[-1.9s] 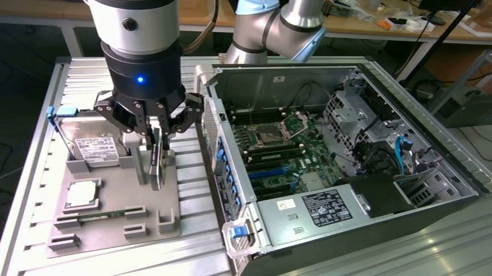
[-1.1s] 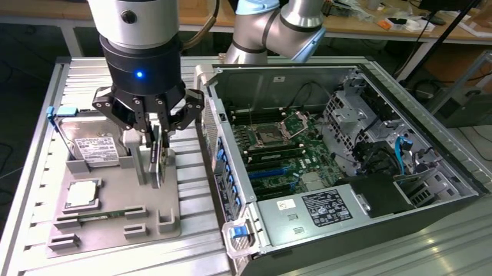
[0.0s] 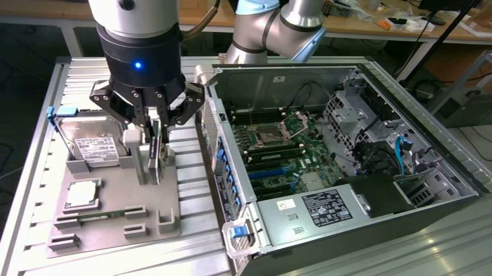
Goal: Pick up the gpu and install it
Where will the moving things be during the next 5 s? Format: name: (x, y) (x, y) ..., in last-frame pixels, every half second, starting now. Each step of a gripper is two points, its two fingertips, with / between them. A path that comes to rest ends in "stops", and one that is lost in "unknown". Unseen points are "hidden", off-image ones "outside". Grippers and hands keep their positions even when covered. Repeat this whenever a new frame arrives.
graphics card: (157, 151) (156, 150) (156, 148) (156, 146) (156, 144) (155, 143) (155, 141) (155, 140) (155, 138) stops
gripper: (164, 138)/(152, 138) (164, 136)/(151, 136) (164, 134)/(151, 135) (164, 133)/(151, 133) (163, 131)/(151, 131) (163, 129)/(150, 129) (163, 127)/(150, 127) (163, 125)/(150, 125) (163, 124)/(149, 124) stops

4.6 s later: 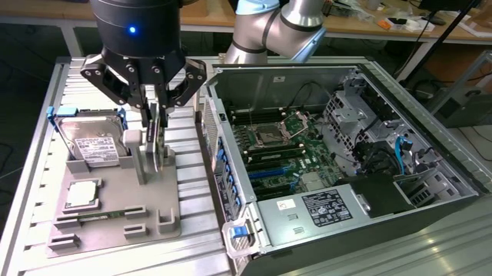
graphics card: (155, 136) (155, 135) (155, 133) (155, 131) (155, 130) (156, 129) (156, 128) (157, 128) (158, 127) stops
gripper: (163, 122)/(149, 122) (162, 120)/(149, 120) (162, 118)/(148, 117) (162, 116)/(148, 116) (162, 114)/(148, 113) (162, 113)/(148, 112) (162, 113)/(148, 112) (163, 113)/(149, 112) (165, 112)/(151, 112) (168, 112)/(154, 112) (169, 112)/(155, 112)

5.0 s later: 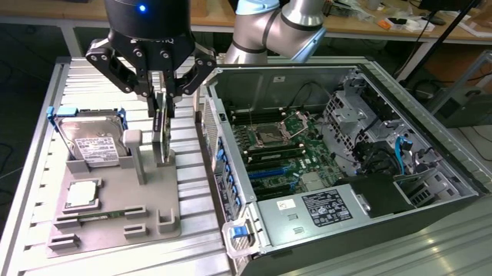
graphics card: (161, 126) (164, 126) (167, 126) (169, 125) (175, 125) (188, 123) (194, 122) (198, 122) (200, 122) (203, 122) (206, 121)
gripper: (169, 112)/(155, 112) (170, 112)/(156, 112) (171, 112)/(157, 112) (173, 112)/(159, 112) (180, 111)/(167, 111) (192, 110)/(179, 110) (201, 110)/(188, 110) (204, 110)/(191, 109) (206, 109)/(193, 109) (209, 109)/(196, 109) (211, 109)/(198, 109)

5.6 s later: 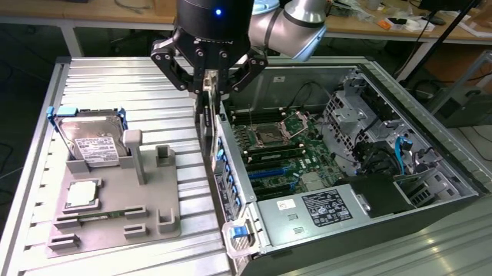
graphics card: (209, 121) (212, 121) (214, 120) (217, 120) (220, 120) (222, 120) (225, 120) (228, 119) (231, 119) (234, 119) (236, 119)
gripper: (214, 109)/(201, 109) (216, 109)/(204, 108) (219, 109)/(206, 108) (221, 108)/(209, 108) (224, 108)/(212, 108) (227, 108)/(214, 108) (229, 108)/(217, 107) (232, 108)/(220, 107) (235, 107)/(223, 107) (238, 107)/(226, 107) (241, 107)/(229, 107)

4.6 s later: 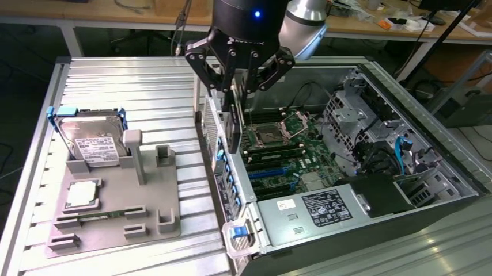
graphics card: (234, 119) (237, 119) (239, 118) (241, 118) (244, 118) (246, 118) (249, 118) (251, 117) (255, 117) (258, 117) (259, 117)
gripper: (239, 107)/(227, 107) (241, 107)/(229, 107) (243, 107)/(231, 106) (245, 107)/(233, 106) (247, 106)/(235, 106) (249, 106)/(237, 106) (251, 106)/(239, 106) (255, 106)/(243, 106) (258, 106)/(246, 105) (261, 105)/(249, 105) (263, 105)/(251, 105)

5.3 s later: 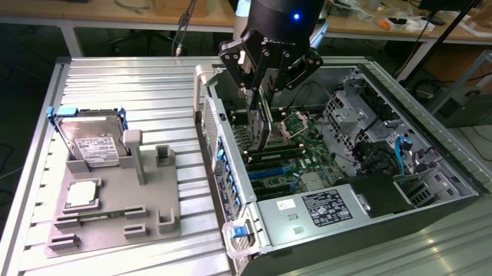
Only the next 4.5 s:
graphics card: (261, 117) (263, 117) (265, 116) (267, 116) (269, 116) (271, 116) (273, 116) stops
gripper: (264, 105)/(253, 105) (266, 105)/(255, 105) (268, 105)/(257, 105) (270, 105)/(259, 105) (273, 105)/(262, 104) (275, 104)/(264, 104) stops

